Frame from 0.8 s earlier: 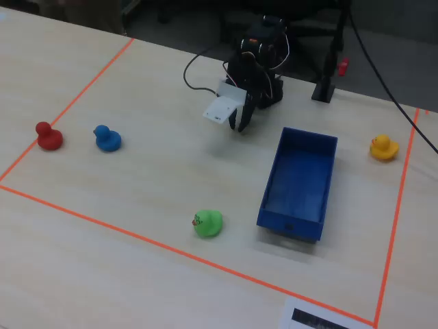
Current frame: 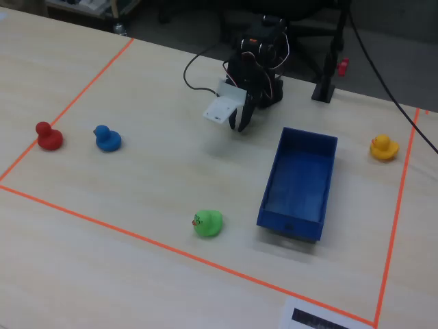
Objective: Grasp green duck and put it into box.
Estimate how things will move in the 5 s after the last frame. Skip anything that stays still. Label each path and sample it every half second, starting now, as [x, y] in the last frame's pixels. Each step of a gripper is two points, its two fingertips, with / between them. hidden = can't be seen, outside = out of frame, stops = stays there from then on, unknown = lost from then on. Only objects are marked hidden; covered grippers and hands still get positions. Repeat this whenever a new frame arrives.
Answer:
gripper: [234, 131]/[237, 132] [234, 131]/[237, 132] [234, 131]/[237, 132] [234, 131]/[237, 132] [234, 131]/[237, 132] [235, 132]/[238, 133] [235, 132]/[237, 132] [213, 132]/[228, 139] [189, 151]/[211, 158] [192, 196]/[215, 204] [188, 215]/[212, 223]

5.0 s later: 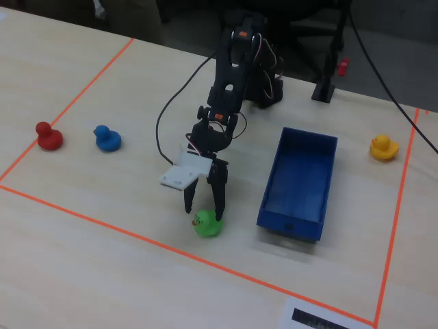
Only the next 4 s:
green rubber duck: [207, 223] [204, 223] [237, 179] [292, 156] [314, 162] [311, 170] stops
gripper: [188, 215]/[212, 223] [189, 226]/[204, 232] [197, 202]/[201, 204] [298, 159]/[302, 161] [313, 168]/[321, 171] [270, 157]/[272, 157] [220, 127]/[220, 127] [225, 136]/[225, 136] [238, 132]/[238, 132]

